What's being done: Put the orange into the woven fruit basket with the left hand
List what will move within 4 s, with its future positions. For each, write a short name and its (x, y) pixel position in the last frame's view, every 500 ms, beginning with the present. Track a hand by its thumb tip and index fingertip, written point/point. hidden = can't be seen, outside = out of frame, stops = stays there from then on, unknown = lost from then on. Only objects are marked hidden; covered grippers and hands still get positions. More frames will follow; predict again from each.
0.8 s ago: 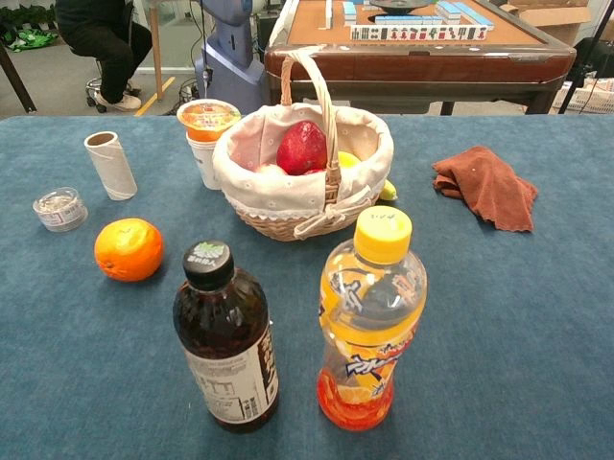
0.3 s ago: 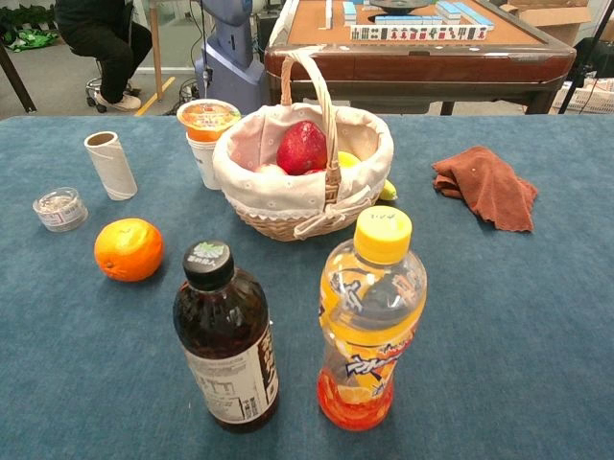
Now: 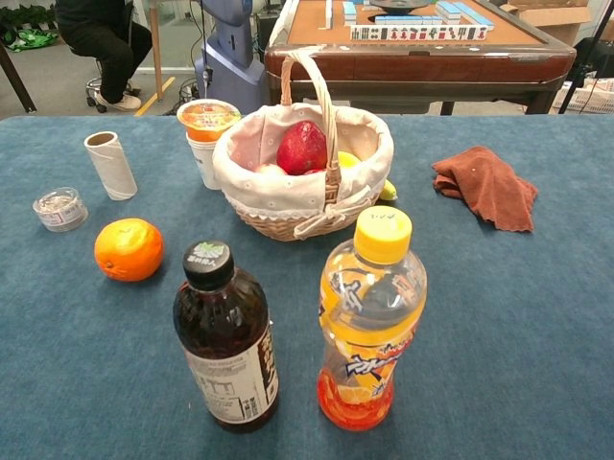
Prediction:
orange: (129, 249) (129, 249) (129, 249) (129, 249) (128, 244) (148, 136) (189, 125) (228, 120) (252, 133)
left robot hand: outside (0, 216)/(31, 135) (71, 257)/(147, 182) (117, 277)/(188, 216) (130, 272)/(174, 233) (159, 156)/(182, 113) (203, 143)/(223, 91) (238, 132)/(254, 64) (238, 133)/(248, 30)

